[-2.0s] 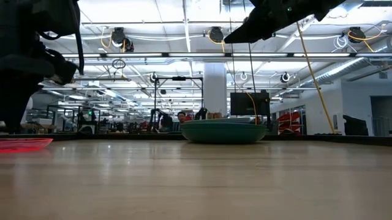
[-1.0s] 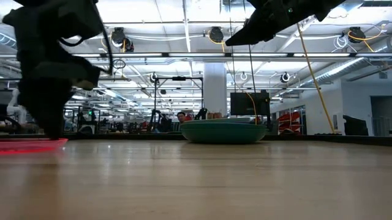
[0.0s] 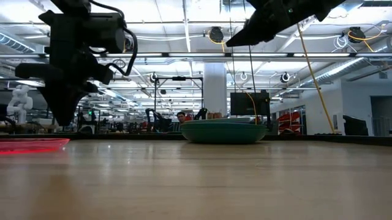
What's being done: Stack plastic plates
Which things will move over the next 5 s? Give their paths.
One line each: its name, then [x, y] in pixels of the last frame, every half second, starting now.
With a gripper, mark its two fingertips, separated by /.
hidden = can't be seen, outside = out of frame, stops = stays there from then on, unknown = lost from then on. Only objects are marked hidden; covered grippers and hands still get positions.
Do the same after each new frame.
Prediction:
translucent pink plastic plate: [15, 146] [15, 146] [15, 146] [18, 146] [26, 146] [37, 145] [52, 141] [73, 139] [102, 145] stops
robot's left gripper: [66, 125]/[63, 126] [69, 125]/[63, 126] [69, 129]/[59, 130] [64, 137]/[53, 139] [67, 144]/[56, 146] [75, 146]/[71, 147] [81, 136]/[79, 136] [114, 106]/[113, 106] [161, 67]/[161, 66] [113, 116]/[111, 115] [77, 135]/[74, 136]
robot's right gripper: [226, 43]/[226, 44] [227, 45]/[227, 45] [227, 45]/[227, 45] [227, 45]/[226, 45] [227, 45]/[226, 45] [227, 44]/[226, 45] [227, 44]/[226, 45] [233, 49]/[232, 49] [251, 48]/[250, 49] [225, 51]/[226, 52] [174, 73]/[178, 79]

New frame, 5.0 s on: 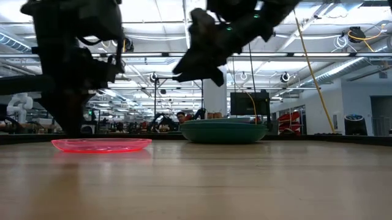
translucent pink plastic plate: [102, 145] [102, 145] [102, 145] [102, 145] [102, 145] [99, 145] [99, 128] [86, 144] [88, 144] [104, 123] [139, 105]
robot's left gripper: [77, 135]/[74, 136] [103, 59]/[102, 60] [99, 1]/[100, 1] outside stops
robot's right gripper: [174, 73]/[178, 79] [158, 102]/[167, 108] [122, 114]/[133, 120] [146, 126]/[158, 129] [142, 142]/[155, 144] [139, 139]/[150, 141] [142, 145]/[146, 145] [138, 143]/[138, 143] [138, 136]/[138, 136] [145, 107]/[145, 107] [172, 88]/[172, 88]

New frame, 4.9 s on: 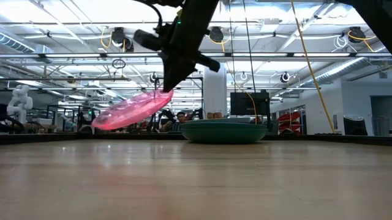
translucent pink plastic plate: [133, 109] [161, 86] [191, 97] [205, 94] [216, 101] hidden hidden hidden hidden hidden hidden
robot's right gripper: [166, 92]/[166, 92] [187, 75]/[187, 75] [209, 82]/[209, 82] [221, 86]/[221, 86] [233, 95]/[233, 95] [234, 107]/[238, 107] [231, 94]/[239, 95] [224, 59]/[235, 63] [286, 59]/[304, 63] outside outside

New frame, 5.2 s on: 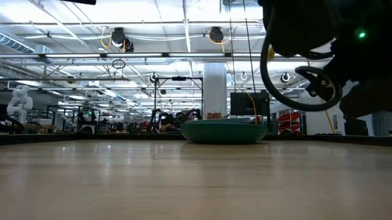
robot's right gripper: outside outside outside outside [326, 97]/[326, 97] [254, 88]/[254, 88] [232, 100]/[232, 100] [226, 105]/[226, 104] [225, 107]/[226, 106] [181, 95]/[181, 95] [209, 101]/[209, 101]

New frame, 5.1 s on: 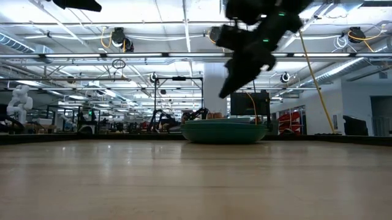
robot's left gripper: [102, 9]/[101, 8] [115, 21]/[115, 20] [144, 22]/[143, 22] [127, 28]/[125, 26] [96, 16]/[94, 14] [79, 9]/[77, 8] [87, 27]/[85, 25] [91, 51]/[89, 50] stops
robot's right gripper: [217, 97]/[217, 97] [258, 68]/[258, 68] [278, 33]/[278, 33] [288, 44]/[288, 44] [293, 46]/[293, 46] [303, 39]/[303, 39] [305, 54]/[305, 54] [303, 64]/[303, 64] stops

